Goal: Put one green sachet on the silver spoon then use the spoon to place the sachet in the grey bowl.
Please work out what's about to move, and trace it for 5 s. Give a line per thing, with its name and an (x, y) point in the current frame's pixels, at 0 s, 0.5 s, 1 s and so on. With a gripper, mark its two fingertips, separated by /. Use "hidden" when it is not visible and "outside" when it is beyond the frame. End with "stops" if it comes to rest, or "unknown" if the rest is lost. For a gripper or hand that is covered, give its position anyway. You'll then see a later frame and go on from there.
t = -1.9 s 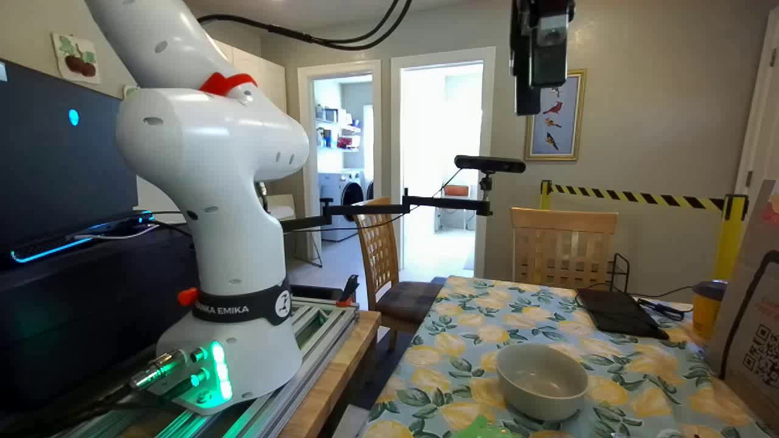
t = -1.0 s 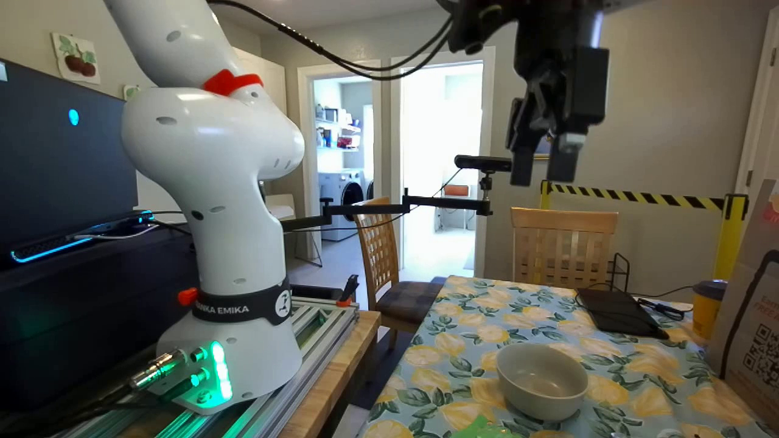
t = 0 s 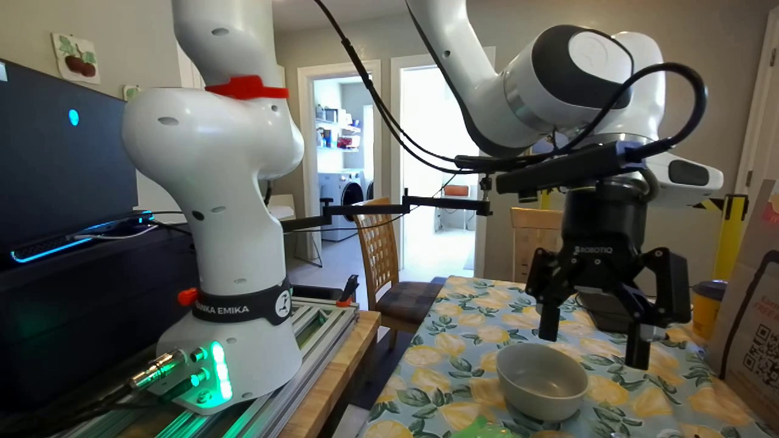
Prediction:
green sachet: hidden hidden hidden hidden hidden hidden hidden hidden (607, 431) (618, 430) (633, 430)
gripper: (631, 366)/(549, 340) (662, 376)/(575, 352) (631, 417)/(550, 395) (621, 429)/(542, 403) outside/(524, 417) outside outside outside (584, 436)/(583, 436) (607, 426)/(606, 426) (613, 416)/(612, 416)

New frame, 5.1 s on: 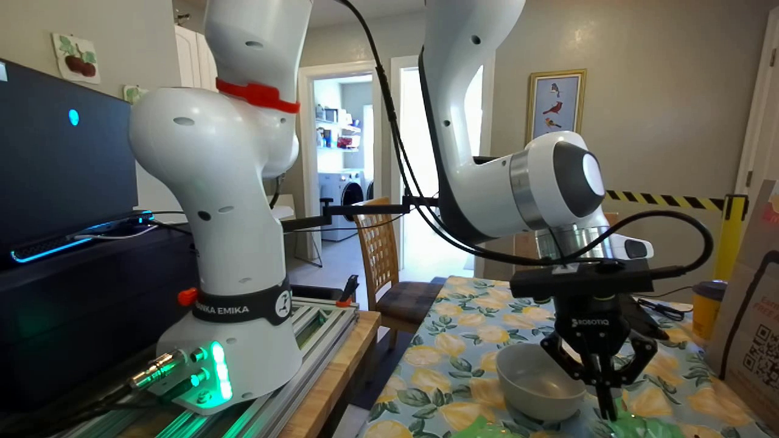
gripper: (612, 416)/(611, 416) (611, 426)/(610, 426) (611, 433)/(610, 432) outside outside/(581, 434) outside outside outside outside outside outside

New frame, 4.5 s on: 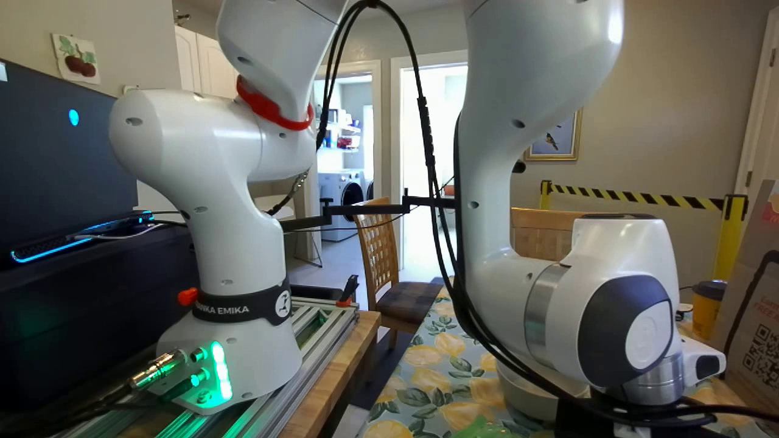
green sachet: hidden hidden hidden hidden hidden hidden hidden hidden (636, 406) (621, 379) (605, 361)
silver spoon: hidden hidden hidden hidden hidden hidden hidden hidden hidden (642, 420) (631, 404)
gripper: outside outside outside outside outside outside outside outside outside (657, 433)/(642, 433) (644, 408)/(630, 408)

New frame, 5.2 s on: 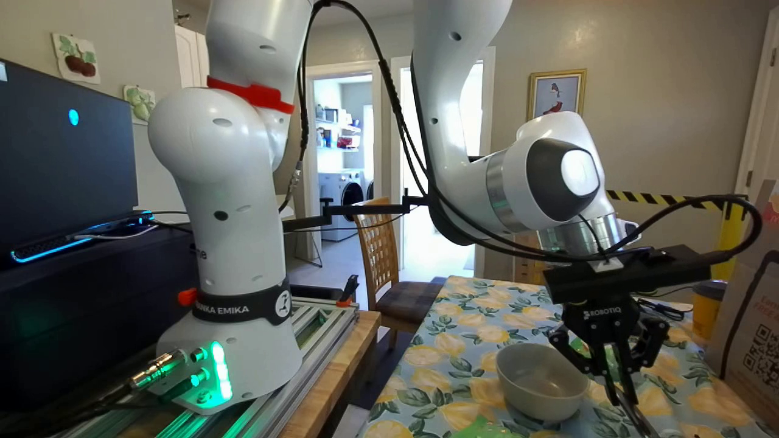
green sachet: (596, 358) (582, 349) (562, 357) (543, 367) (529, 376) (530, 381) stops
silver spoon: (624, 400) (605, 391) (586, 379) (568, 367) (557, 355) (571, 345) (584, 335) (595, 372) (604, 410) hidden hidden
gripper: (631, 400)/(618, 402) (604, 388)/(592, 389) (578, 389)/(567, 390) (555, 375)/(545, 375) (558, 364)/(547, 364) (575, 346)/(563, 347) (593, 337)/(580, 339) (622, 391)/(607, 390) outside outside outside

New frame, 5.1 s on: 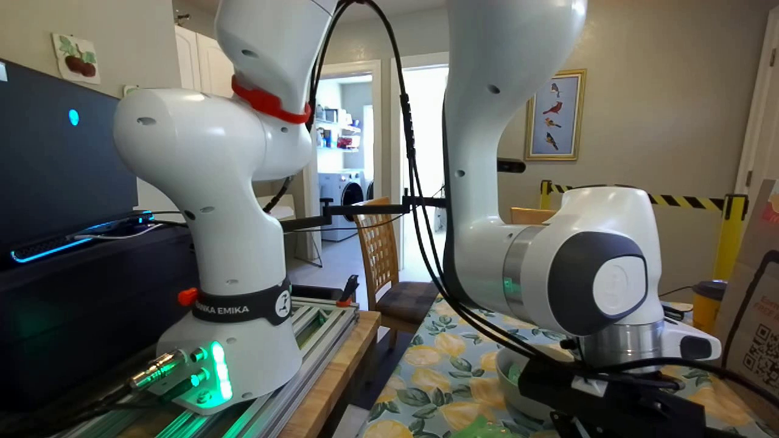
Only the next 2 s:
gripper: outside outside (583, 407)/(532, 368) (553, 361)/(517, 327) (544, 334)/(511, 307)

